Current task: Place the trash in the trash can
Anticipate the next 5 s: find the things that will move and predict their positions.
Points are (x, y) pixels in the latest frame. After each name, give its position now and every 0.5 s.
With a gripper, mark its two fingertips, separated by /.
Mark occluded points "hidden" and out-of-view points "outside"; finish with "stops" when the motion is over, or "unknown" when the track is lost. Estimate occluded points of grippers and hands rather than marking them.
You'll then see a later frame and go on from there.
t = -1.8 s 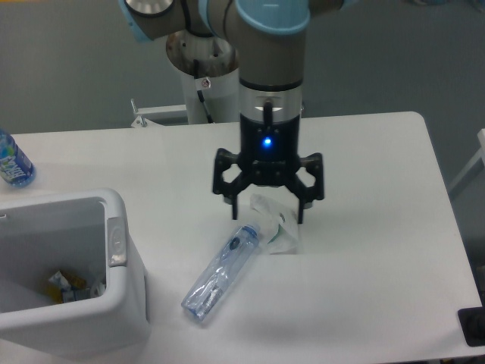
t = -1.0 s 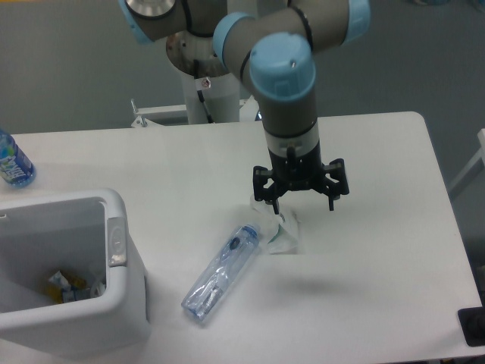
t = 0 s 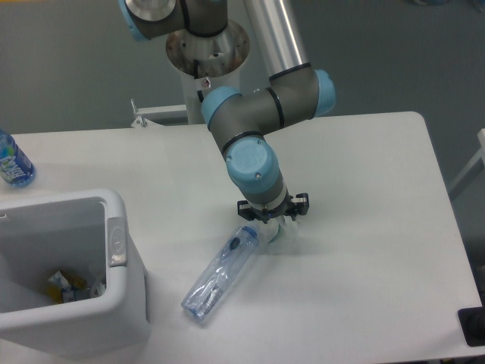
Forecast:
white and green plastic wrapper: (279, 226) (287, 226) (293, 251) (210, 252) (113, 230) (93, 237) (93, 254) (94, 271) stops
gripper: (293, 216)/(268, 218) (288, 214)/(288, 214) (318, 226)/(318, 226) (227, 239)/(227, 239) (140, 204)/(140, 204) (82, 211)/(58, 202) (112, 216)/(47, 193) (235, 216)/(175, 204) (301, 258)/(246, 250) (275, 292)/(228, 281) (239, 297)/(199, 278)

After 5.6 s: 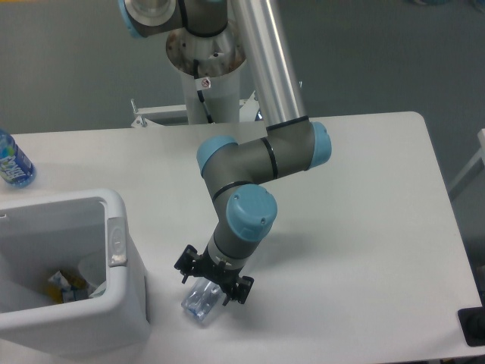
clear plastic bottle: (221, 273) (221, 273) (221, 273) (221, 273) (251, 291) (270, 295) (211, 278) (78, 263) (50, 263) stops
gripper: (224, 299)/(186, 278) (223, 303)/(187, 283) (222, 303)/(190, 286) (218, 302)/(194, 289) (230, 314)/(205, 302) (302, 328)/(262, 325) (237, 305)/(189, 302) (80, 294)/(32, 282) (18, 303)/outside (79, 297)/(8, 276) (278, 262)/(206, 262)

